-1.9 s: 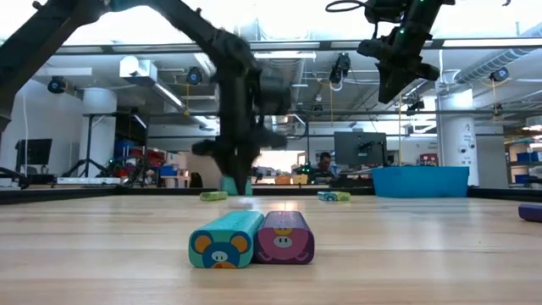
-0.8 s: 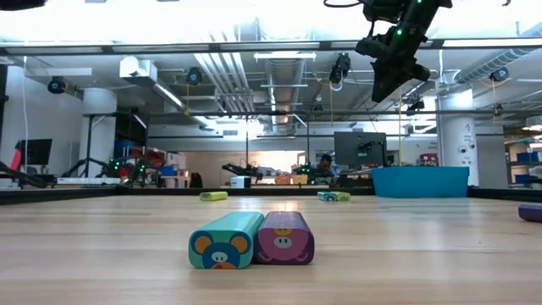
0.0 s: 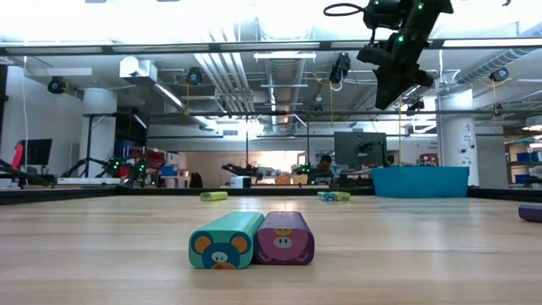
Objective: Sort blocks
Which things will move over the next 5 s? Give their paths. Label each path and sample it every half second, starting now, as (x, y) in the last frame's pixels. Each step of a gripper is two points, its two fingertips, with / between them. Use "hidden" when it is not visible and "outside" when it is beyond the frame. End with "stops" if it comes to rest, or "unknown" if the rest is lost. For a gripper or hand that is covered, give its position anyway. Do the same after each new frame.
yellow-green block: (213, 196) (213, 196) (213, 196) (213, 196) (213, 196) (213, 196) (213, 196) (216, 196) (231, 174) (268, 122) (301, 81)
left gripper: outside outside (160, 105)/(170, 100) (208, 131)/(226, 121) (201, 153)/(219, 148) (199, 174)/(217, 171) (204, 187)/(221, 186) (211, 196)/(224, 197) (226, 175)/(234, 177) (264, 121)/(269, 124) (296, 81)/(302, 82)
right gripper: (377, 107)/(383, 109) (377, 107)/(383, 109) (379, 106)/(385, 109) (385, 104)/(392, 107) (382, 104)/(389, 107) (380, 104)/(388, 108) (381, 105)/(388, 108) (381, 106)/(388, 108) (377, 102)/(385, 105) (348, 80)/(357, 90) (321, 59)/(330, 75)

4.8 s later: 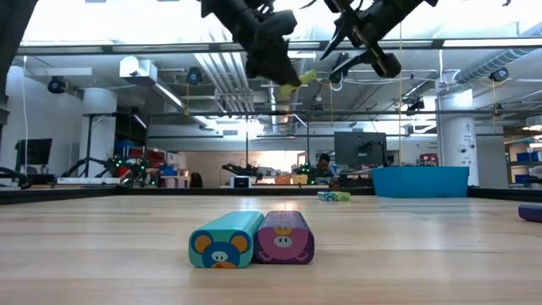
yellow-green block: (297, 83) (307, 77) (316, 71) (325, 64) (420, 46) (491, 15) hidden hidden hidden hidden hidden
left gripper: (294, 83)/(299, 86) (300, 78)/(306, 77) (306, 72)/(313, 68) (312, 67)/(320, 58) (295, 81)/(306, 74) (280, 92)/(291, 88) (276, 96)/(286, 92) (274, 98)/(285, 95) (264, 98)/(273, 91) (254, 98)/(261, 88) (220, 105)/(231, 92)
right gripper: (321, 59)/(330, 76) (322, 59)/(331, 73) (323, 59)/(331, 70) (324, 58)/(331, 67) (412, 40)/(424, 40) (474, 12)/(493, 3) outside outside outside (372, 59)/(376, 63) (356, 78)/(361, 81)

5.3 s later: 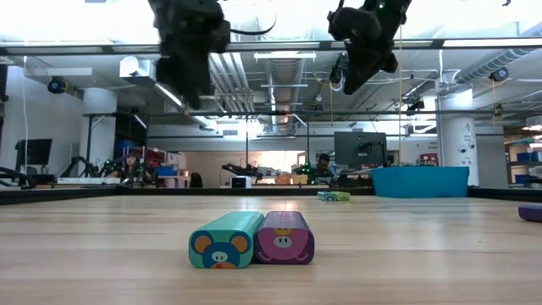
left gripper: (196, 109)/(210, 95) (138, 74)/(167, 49) (105, 29)/(165, 9) (136, 82)/(198, 50) (159, 147)/(225, 132) (192, 184)/(260, 177) (239, 180)/(307, 166) (264, 198)/(331, 183) (273, 214)/(342, 199) (274, 216)/(348, 202) (286, 220)/(363, 207)
right gripper: (345, 92)/(349, 95) (354, 87)/(358, 90) (372, 83)/(376, 85) (371, 79)/(375, 82) (372, 80)/(377, 82) (374, 82)/(379, 85) (376, 86)/(381, 89) (381, 93)/(386, 96) (384, 97)/(390, 100) stops

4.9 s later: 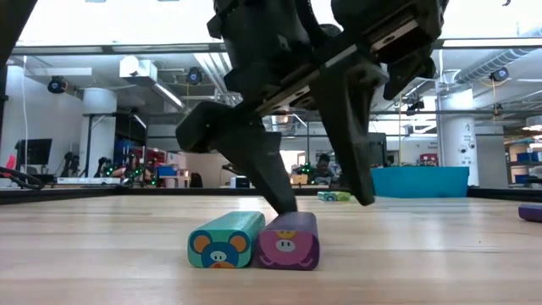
purple block with pig face: (290, 241) (297, 242) (300, 242) (281, 243) (261, 245) (238, 242) (207, 237) (176, 231) (170, 230) stops
teal block with mouse face: (226, 239) (231, 240) (232, 241) (215, 242) (195, 243) (173, 244) (144, 246) (116, 248) (110, 248) stops
left gripper: (290, 218)/(367, 205) (273, 229)/(349, 216) (267, 234)/(341, 227) (255, 235)/(312, 236) (257, 226)/(289, 229) (268, 211)/(287, 213) (273, 198)/(287, 198) (279, 184)/(288, 182) (221, 167)/(241, 169) (147, 149)/(183, 156) (149, 177)/(187, 179)

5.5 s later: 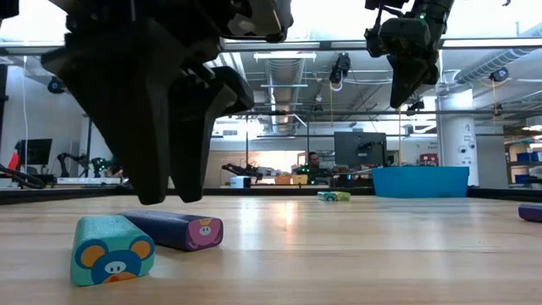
purple block with pig face: (170, 230) (173, 228) (177, 226) (233, 173) (288, 90) (313, 61) (325, 54) (327, 57) (330, 60) (348, 75) (377, 98)
teal block with mouse face: (110, 248) (91, 251) (75, 253) stops
left gripper: (152, 204)/(191, 202) (163, 226)/(197, 219) (173, 243)/(201, 233) (237, 185)/(249, 177) (295, 95)/(300, 88) (319, 64)/(325, 57) (331, 55)/(338, 49) (334, 58)/(341, 52) (337, 61)/(344, 55) (331, 68)/(342, 60) (319, 77)/(337, 66)
right gripper: (391, 106)/(396, 108) (391, 106)/(396, 108) (391, 106)/(396, 108) (394, 103)/(400, 105) (376, 66)/(381, 75) (352, 44)/(362, 67) (337, 35)/(350, 66) (337, 39)/(347, 65) (337, 43)/(344, 64) (352, 63)/(358, 77) (376, 92)/(382, 99)

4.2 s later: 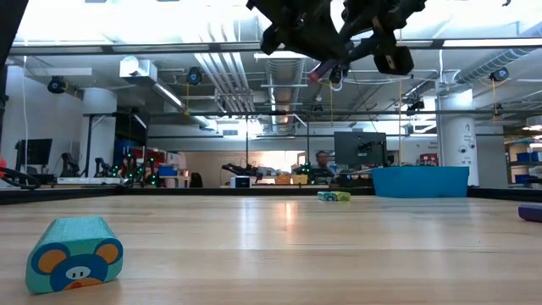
purple block with pig face: (331, 61) (360, 84) (389, 107) (400, 144) hidden hidden hidden hidden hidden hidden hidden
teal block with mouse face: (75, 253) (75, 253) (75, 253) (75, 253) (75, 253) (75, 253) (75, 253) (75, 253) (75, 253) (81, 252) (96, 250)
left gripper: (338, 63)/(346, 56) (326, 72)/(340, 62) (315, 80)/(335, 69) (313, 86)/(334, 71) (310, 90)/(334, 71) (264, 68)/(299, 56) (219, 53)/(232, 46) (134, 70)/(188, 75) (27, 153)/(158, 169) (7, 234)/(137, 229) (23, 259)/(122, 246)
right gripper: (337, 45)/(343, 64) (361, 75)/(367, 85) (386, 104)/(391, 107) (397, 137)/(402, 138) (397, 137)/(402, 138) (388, 105)/(393, 107) (388, 88)/(393, 90) (394, 96)/(399, 98) (397, 102)/(402, 104) stops

